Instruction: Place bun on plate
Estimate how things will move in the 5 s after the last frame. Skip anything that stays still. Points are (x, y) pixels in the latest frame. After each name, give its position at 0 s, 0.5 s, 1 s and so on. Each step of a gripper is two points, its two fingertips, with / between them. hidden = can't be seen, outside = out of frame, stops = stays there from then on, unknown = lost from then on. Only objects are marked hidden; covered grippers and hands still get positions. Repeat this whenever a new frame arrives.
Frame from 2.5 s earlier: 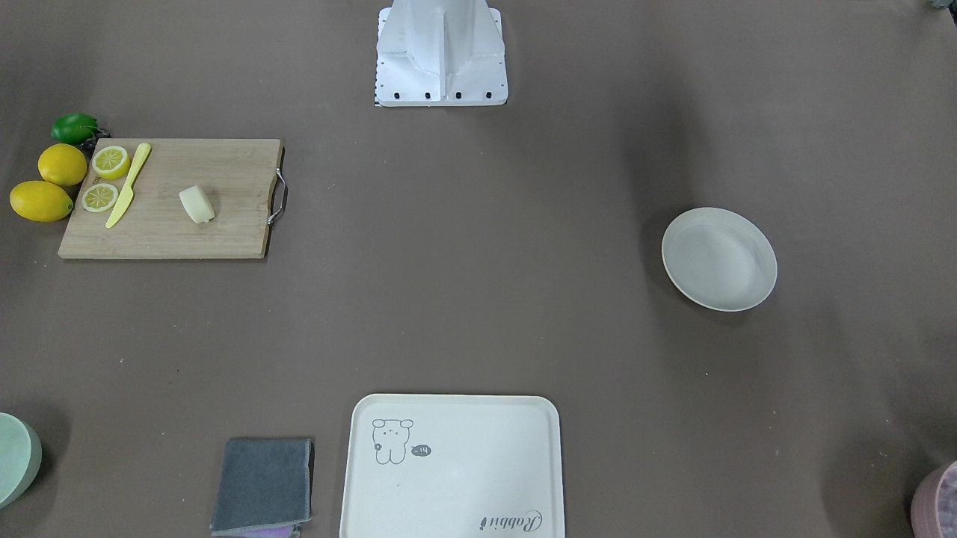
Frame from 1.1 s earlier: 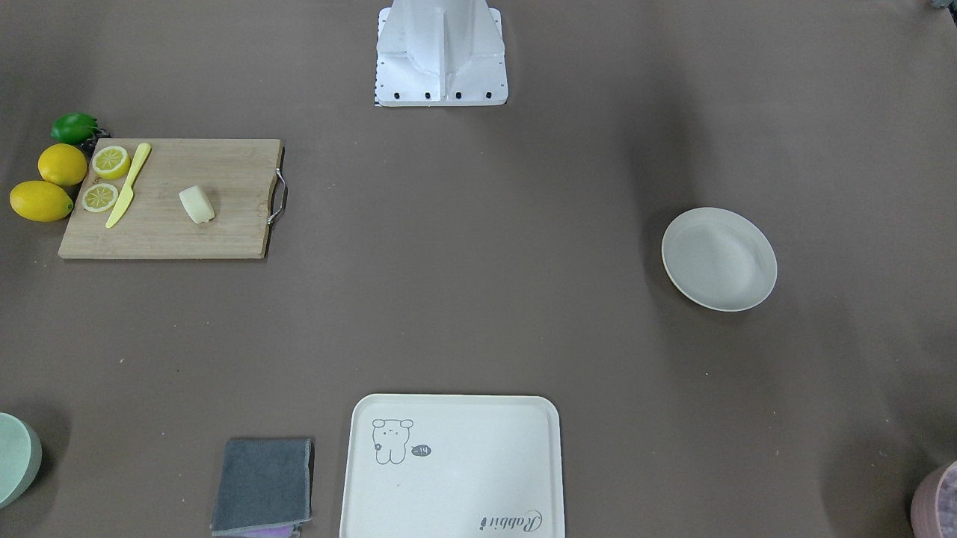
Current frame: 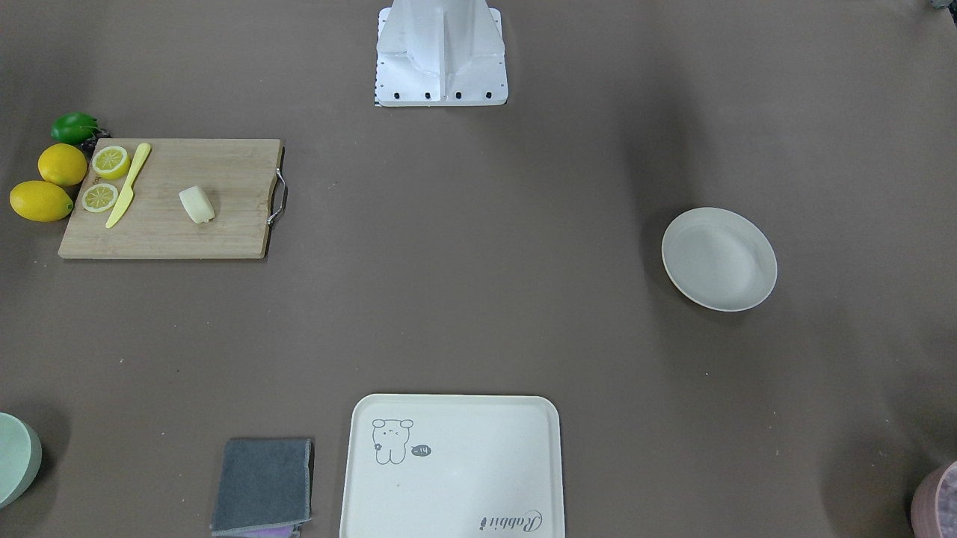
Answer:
round white plate: (719, 259) (719, 259) (719, 259) (719, 259) (719, 259) (719, 259) (719, 259) (713, 259) (697, 260) (681, 261) (575, 247)
robot's left gripper: outside outside outside (939, 204)/(886, 201) (851, 236)/(802, 234) (809, 255)/(766, 253) (793, 257)/(754, 255) (786, 265)/(751, 263) (765, 269)/(759, 269) (741, 256)/(739, 256) (636, 227)/(634, 227)

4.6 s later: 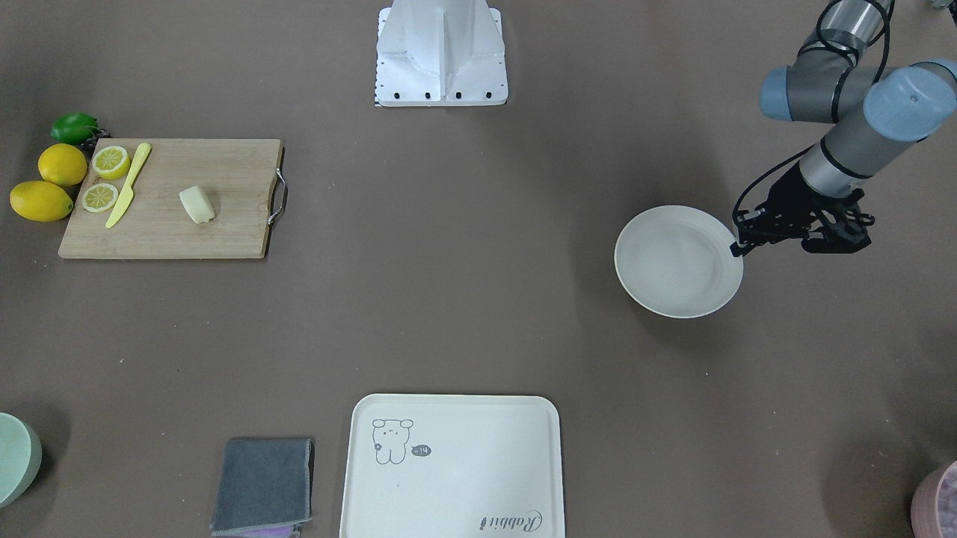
round white plate: (679, 262) (561, 245) (476, 234) (454, 233) (444, 232) stops
small pale bun: (196, 205) (196, 205) (196, 205) (196, 205) (196, 205) (196, 205) (196, 205) (196, 205) (197, 204) (266, 205) (364, 207)
robot's left gripper: (734, 252)/(732, 252) (617, 225)/(616, 226) (528, 222)/(526, 222) (507, 221)/(505, 221) (500, 217)/(498, 217) (497, 215)/(495, 216) (502, 215)/(489, 216) (514, 214)/(482, 216) (517, 216)/(485, 219) (546, 213)/(512, 213) (642, 225)/(605, 223)
robot's right gripper: outside outside (139, 175)/(82, 196) (214, 175)/(162, 195) (217, 184)/(166, 202) (215, 192)/(166, 209) (214, 195)/(166, 212) (211, 198)/(171, 212) (201, 204)/(187, 209) (255, 203)/(249, 205) (404, 205)/(398, 206)

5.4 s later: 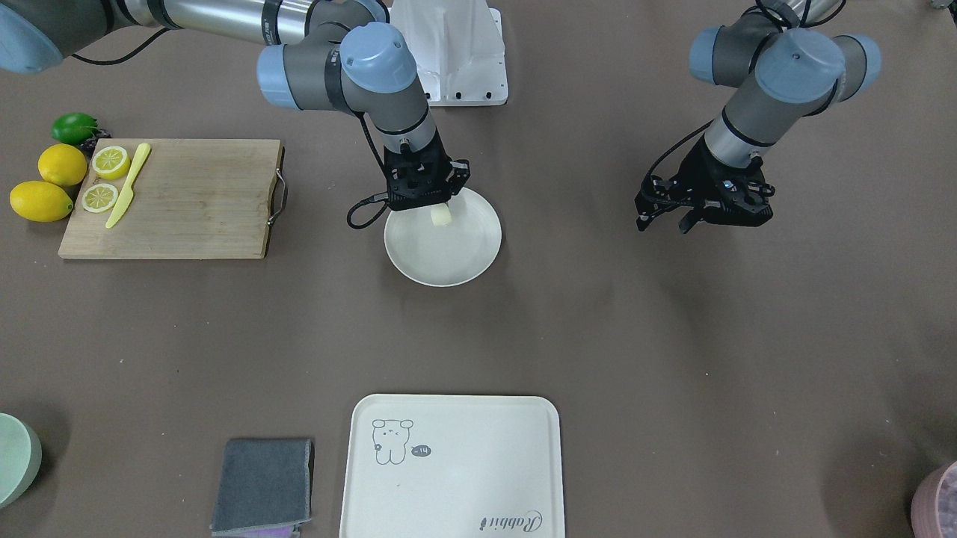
small pale bun: (440, 209) (437, 218) (435, 227) stops
robot's left gripper: (679, 229)/(640, 227) (680, 230)/(640, 228) (677, 232)/(636, 229) (675, 234)/(634, 231) (724, 247)/(678, 239) (857, 238)/(803, 224) (941, 195)/(889, 186) outside/(938, 174) outside/(945, 172) stops
robot's right gripper: (444, 210)/(436, 212) (442, 226)/(432, 227) (444, 229)/(427, 231) (455, 229)/(407, 234) (347, 261)/(293, 269) (102, 275)/(38, 292) outside outside outside outside outside

